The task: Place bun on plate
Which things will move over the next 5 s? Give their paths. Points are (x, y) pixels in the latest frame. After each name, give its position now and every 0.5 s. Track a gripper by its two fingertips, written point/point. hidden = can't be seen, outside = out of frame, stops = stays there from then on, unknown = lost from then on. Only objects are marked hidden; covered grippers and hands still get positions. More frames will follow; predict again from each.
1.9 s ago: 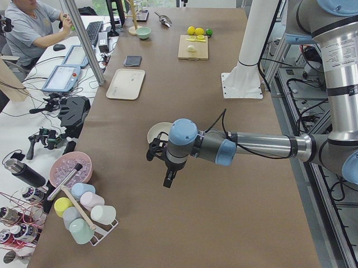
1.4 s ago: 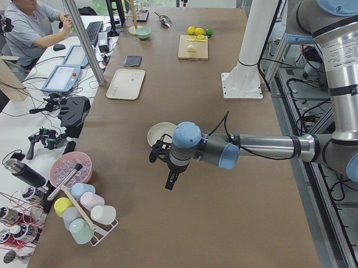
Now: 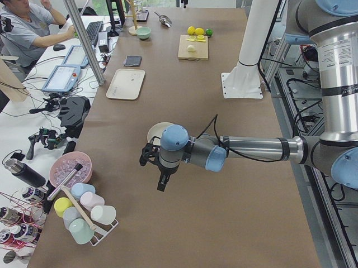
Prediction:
round cream plate: (163, 136) (163, 136) (163, 136) (163, 136) (163, 136) (163, 136) (163, 136) (163, 136) (165, 134) (167, 119) (169, 95)
left gripper: (161, 191)/(162, 188) (161, 188)/(162, 185) (162, 186)/(163, 182) (163, 183)/(164, 179) (165, 178)/(165, 175) (165, 167)/(166, 164) (165, 158)/(165, 155) (162, 155)/(163, 152) (161, 152)/(162, 149) (163, 135)/(164, 133) (167, 108)/(167, 106)
right gripper: (185, 8)/(185, 7) (185, 9)/(185, 8) (185, 10)/(185, 9) (185, 11)/(185, 10) (184, 14)/(184, 13) (184, 19)/(184, 18) (184, 23)/(184, 22) (185, 25)/(185, 24) (186, 27)/(186, 26) (185, 31)/(185, 30) (185, 37)/(185, 35)

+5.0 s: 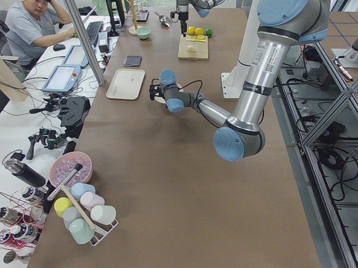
round cream plate: (169, 93) (175, 85) stops
small pale bun: (191, 48) (191, 48) (191, 48) (191, 48) hidden hidden hidden hidden hidden hidden (178, 83)
left gripper: (167, 106)/(167, 104) (175, 97)/(175, 95) (178, 94)/(178, 92) (178, 95)/(178, 92) (174, 101)/(174, 98) (169, 109)/(169, 106) (164, 117)/(164, 114) (163, 118)/(164, 115) (161, 126)/(161, 123) (157, 138)/(158, 135) (153, 151)/(154, 147)
right gripper: (185, 37)/(185, 35) (189, 47)/(189, 45) (190, 50)/(190, 48) (191, 50)/(191, 48) (187, 56)/(187, 54) (183, 65)/(183, 62) (178, 73)/(178, 71) (178, 81)/(178, 79) (177, 76)/(177, 73) (175, 62)/(175, 60) (173, 49)/(173, 47)

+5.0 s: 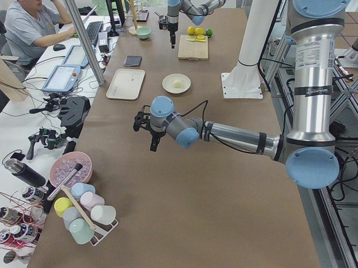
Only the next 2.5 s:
left gripper: (153, 151)/(154, 148) (165, 168)/(166, 164) (177, 184)/(178, 180) (185, 196)/(186, 192) (183, 196)/(183, 193) (181, 196)/(181, 193)
right gripper: (173, 49)/(173, 46) (175, 35)/(175, 33) (177, 21)/(177, 20) (178, 11)/(178, 10) stops

